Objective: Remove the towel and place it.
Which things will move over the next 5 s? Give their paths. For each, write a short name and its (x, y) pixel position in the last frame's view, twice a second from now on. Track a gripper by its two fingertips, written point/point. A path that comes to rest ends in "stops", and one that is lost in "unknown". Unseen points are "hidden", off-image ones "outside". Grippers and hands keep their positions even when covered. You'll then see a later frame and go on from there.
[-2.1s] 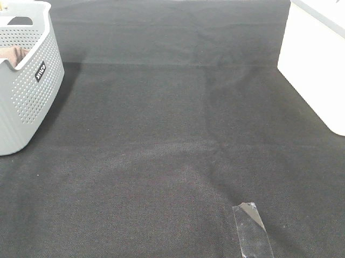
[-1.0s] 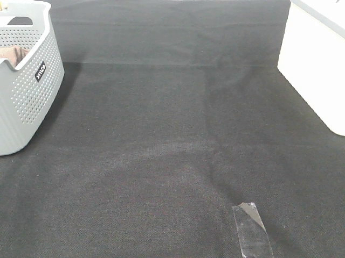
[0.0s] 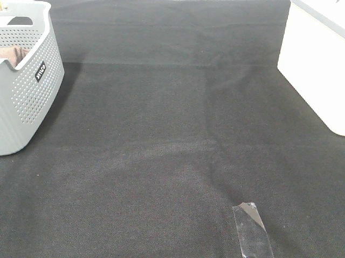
brown towel: (12, 56) (12, 56) (12, 56) (12, 56) (12, 56) (12, 56) (12, 56) (12, 56) (12, 56) (12, 49) (14, 37)

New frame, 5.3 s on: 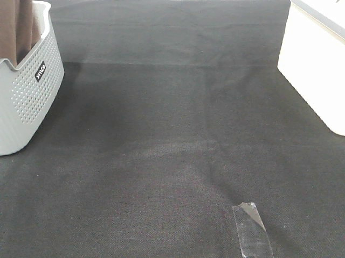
brown towel: (15, 30) (91, 30) (103, 42) (110, 41) (118, 41) (126, 45) (127, 44) (125, 40) (128, 41) (182, 55) (186, 42)
right gripper: outside (321, 68)/(330, 55) (240, 52)/(256, 33) (192, 47)/(206, 33) (151, 65)/(172, 47) (149, 76)/(159, 67) (160, 63)/(163, 58) (171, 40)/(172, 36) outside outside outside

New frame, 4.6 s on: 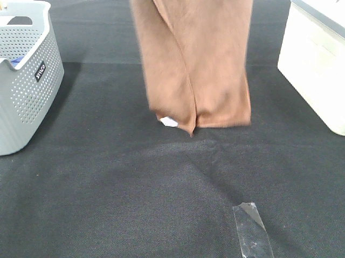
brown towel: (196, 58) (183, 38) (161, 33) (163, 33) (164, 34) (172, 36) (180, 39) (171, 39) (165, 52) (169, 99) (174, 156)
left gripper: outside outside outside outside outside outside outside outside outside (16, 93)/(14, 100) (13, 197)/(11, 202)

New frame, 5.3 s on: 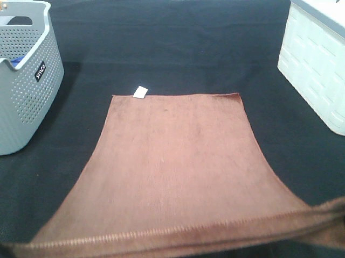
left gripper: (13, 253)/(10, 257) outside outside outside outside (108, 199)/(54, 193) (92, 120)/(51, 118) (101, 95)/(62, 93) (115, 93)/(84, 93) (122, 99)/(97, 98) (129, 106)/(110, 104)
right gripper: outside outside outside (293, 254)/(325, 257) (289, 225)/(340, 226) (296, 157)/(337, 159) (283, 130)/(323, 137) (260, 84)/(292, 89) (238, 90)/(265, 94) (234, 96)/(256, 97) (230, 101)/(246, 101)

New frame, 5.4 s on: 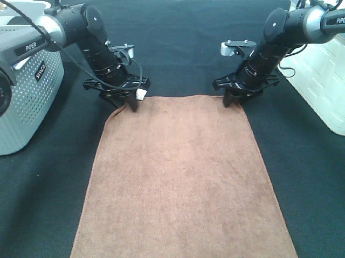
brown towel: (181, 184) (183, 178) (185, 171) (185, 167) (185, 167) (184, 167) (184, 168) stops
left gripper: (134, 111)/(120, 108) (133, 93)/(123, 91) (132, 75)/(126, 75) (134, 61)/(131, 62) (139, 62)/(135, 62) (142, 64)/(139, 64) (144, 67)/(141, 67) (144, 67)/(140, 68) (144, 70)/(138, 70) (146, 57)/(135, 58) (145, 68)/(136, 69)
right gripper: (226, 106)/(239, 103) (227, 81)/(236, 80) (228, 57)/(233, 57) (226, 44)/(230, 44) (222, 46)/(226, 47) (221, 50)/(225, 51) (222, 57)/(226, 58) (221, 62)/(225, 63) (220, 64)/(226, 65) (220, 57)/(227, 59) (220, 58)/(227, 60)

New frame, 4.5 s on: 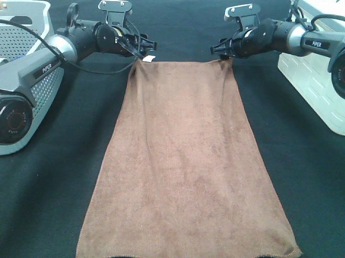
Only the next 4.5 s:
left gripper: (147, 56)/(135, 58) (145, 68)/(136, 69) (140, 69)/(133, 70) (129, 62)/(122, 63) (124, 30)/(115, 31) outside outside outside outside outside
right gripper: (220, 57)/(227, 59) (220, 58)/(227, 60) (220, 60)/(227, 61) (221, 54)/(229, 55) (226, 21)/(236, 19) outside outside outside outside outside

